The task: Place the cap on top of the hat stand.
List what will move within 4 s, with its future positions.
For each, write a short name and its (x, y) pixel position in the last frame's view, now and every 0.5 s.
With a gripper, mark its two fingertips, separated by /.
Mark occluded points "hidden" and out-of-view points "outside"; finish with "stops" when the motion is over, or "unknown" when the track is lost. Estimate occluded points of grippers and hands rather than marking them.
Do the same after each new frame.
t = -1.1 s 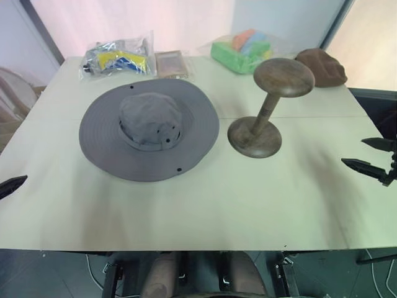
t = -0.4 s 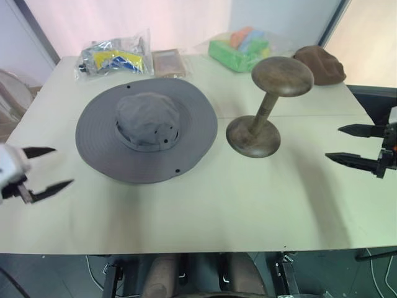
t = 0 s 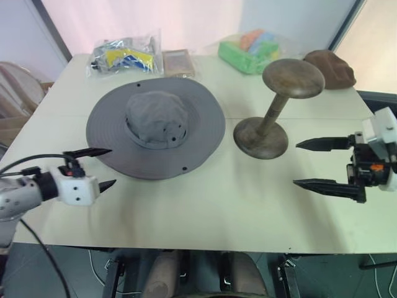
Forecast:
gray wide-brimmed hat: (156, 127) (161, 124) (170, 111) (199, 59) (295, 24) (320, 96) (312, 116) (309, 116) (301, 114)
left gripper: (113, 150)/(117, 180) (133, 144)/(132, 166) (140, 127)/(138, 130) (149, 62)/(150, 66) (212, 16)/(213, 19) (256, 90)/(255, 94) (247, 127)/(245, 129) (247, 129)/(244, 134) (252, 119)/(241, 137)
right gripper: (295, 145)/(292, 181) (296, 138)/(289, 173) (296, 135)/(287, 171) (320, 125)/(306, 157) (356, 115)/(336, 145) (376, 126)/(357, 155) (396, 143)/(385, 174) outside outside

